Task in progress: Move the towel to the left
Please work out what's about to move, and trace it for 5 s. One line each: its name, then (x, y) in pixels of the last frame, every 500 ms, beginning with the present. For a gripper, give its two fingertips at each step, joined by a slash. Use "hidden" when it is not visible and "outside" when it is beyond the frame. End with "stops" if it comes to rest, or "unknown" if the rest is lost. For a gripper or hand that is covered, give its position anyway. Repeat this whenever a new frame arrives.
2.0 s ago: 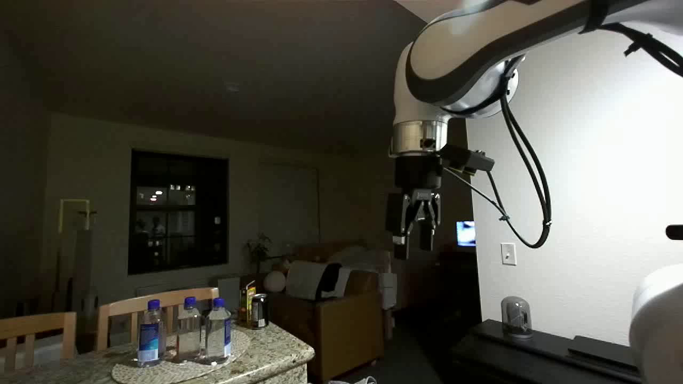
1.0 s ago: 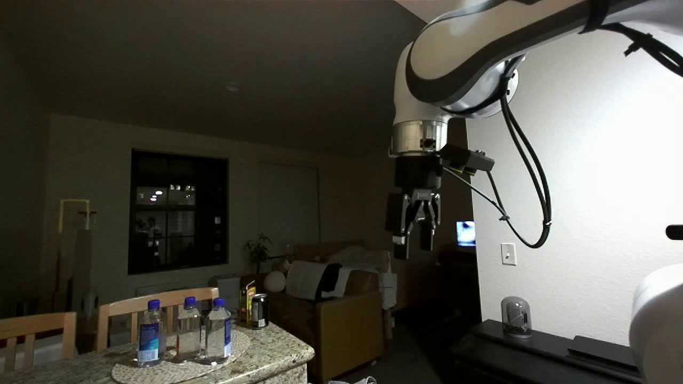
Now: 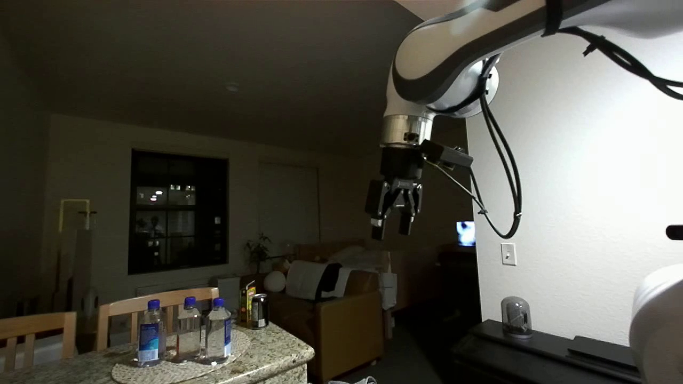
gripper: (404, 235)/(379, 240) (380, 243)/(354, 247) (368, 253)/(344, 257) (373, 276)/(350, 283) (374, 284)/(352, 291) (371, 286)/(349, 294) (365, 319)/(343, 332) (362, 348)/(344, 367) (353, 365)/outside (350, 383)/outside outside

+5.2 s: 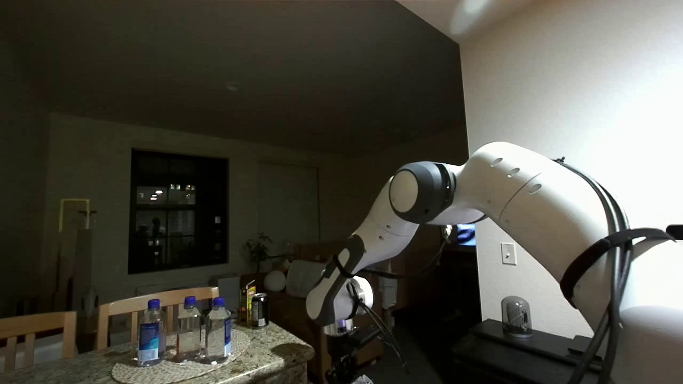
grey towel: (361, 382) (359, 379) (338, 376) (308, 373) (263, 373) (213, 378) hidden hidden hidden hidden hidden
gripper: outside (349, 383)/outside (329, 377)/(327, 379) (297, 366)/(294, 368) (251, 363)/(247, 366) (196, 377)/(192, 379) outside outside outside outside outside

